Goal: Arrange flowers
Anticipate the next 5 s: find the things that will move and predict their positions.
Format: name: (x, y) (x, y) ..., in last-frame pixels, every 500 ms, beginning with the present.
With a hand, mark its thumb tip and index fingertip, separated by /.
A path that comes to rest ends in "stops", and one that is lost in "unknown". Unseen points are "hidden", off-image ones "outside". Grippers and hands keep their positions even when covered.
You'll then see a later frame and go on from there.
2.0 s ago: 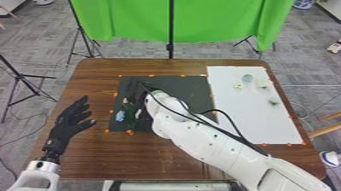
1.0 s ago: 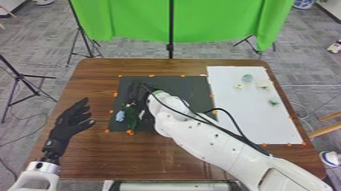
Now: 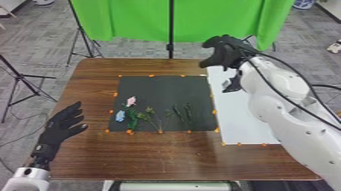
bluish-white rose head: hidden (274, 101) (274, 101) hidden hidden (164, 70) (147, 83) (138, 96) (140, 101) (141, 107) (142, 109)
right hand: (200, 65)/(202, 46) (267, 85)/(277, 73) (267, 100)/(276, 93) (269, 105)/(272, 99) (265, 100)/(269, 94) (193, 81)/(193, 73) (148, 87)/(146, 79) (139, 99)/(136, 91) (141, 105)/(137, 97) (142, 110)/(139, 102) (145, 111)/(139, 103)

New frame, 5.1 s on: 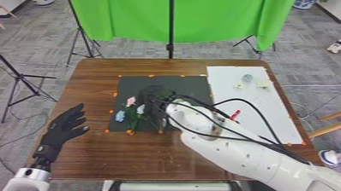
small cream daisy head: (238, 85) hidden (238, 85) (238, 85) (238, 85) (216, 75) (190, 74) (169, 90) (155, 101) (156, 106) (160, 108)
right hand: (145, 111)/(139, 102) (161, 70)/(167, 57) (224, 76)/(234, 66) (230, 83)/(236, 73) (235, 89)/(237, 81) (216, 79)/(217, 72) (192, 76)/(192, 69) (172, 91)/(170, 85) (159, 102)/(157, 96) (160, 107)/(157, 100) (163, 108)/(161, 101)

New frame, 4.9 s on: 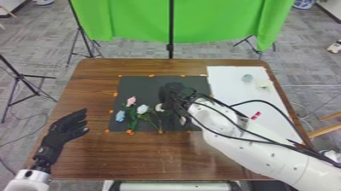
small cream daisy head: (160, 108) (160, 110) (165, 118) stops
large cream carnation head: (262, 84) (262, 84) (262, 84) hidden (262, 84) (262, 84) hidden (236, 70) (195, 84) (176, 95) (177, 99)
left hand: (88, 129)/(86, 109) (89, 129)/(86, 109) (89, 130)/(86, 110) (87, 130)/(85, 110) (86, 131)/(83, 109) (85, 134)/(79, 107) (86, 133)/(81, 107) (87, 131)/(82, 106) (85, 128)/(79, 103) stops
right hand: (163, 108)/(160, 101) (165, 109)/(162, 101) (177, 96)/(176, 87) (228, 61)/(237, 52) (261, 73)/(274, 64) (257, 89)/(263, 82) (256, 86)/(258, 79) (236, 73)/(238, 65) (196, 87)/(197, 78) (177, 97)/(177, 89) (177, 101)/(178, 93)

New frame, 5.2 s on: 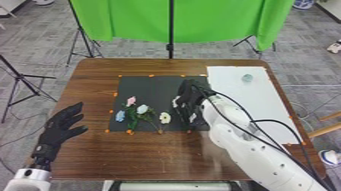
round teal flower head: (247, 79) (247, 79) (247, 79) (247, 79) (247, 79) hidden (220, 80) (206, 92) (197, 105) (195, 111) (194, 111)
left hand: (87, 128)/(83, 103) (88, 128)/(83, 103) (87, 128)/(83, 103) (88, 129)/(83, 104) (88, 129)/(83, 104) (88, 129)/(83, 104) (88, 127)/(83, 102) (88, 126)/(83, 101) (88, 126)/(84, 101) (88, 126)/(84, 101) (92, 117)/(89, 92)
right hand: (177, 103)/(179, 95) (180, 101)/(181, 92) (185, 97)/(186, 86) (214, 83)/(220, 75) (240, 75)/(249, 69) (241, 82)/(246, 75) (229, 83)/(228, 76) (208, 94)/(204, 88) (199, 106)/(196, 98) (198, 109)/(195, 100) (210, 103)/(213, 92)

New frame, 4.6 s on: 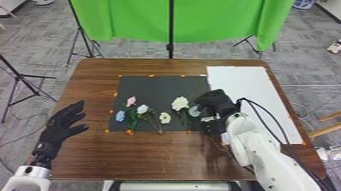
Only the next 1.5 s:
left hand: (88, 126)/(84, 101) (93, 115)/(90, 90) (97, 103)/(96, 78) (100, 96)/(100, 72)
right hand: (198, 109)/(194, 101) (213, 102)/(217, 89) (229, 94)/(240, 78) (238, 90)/(254, 71)

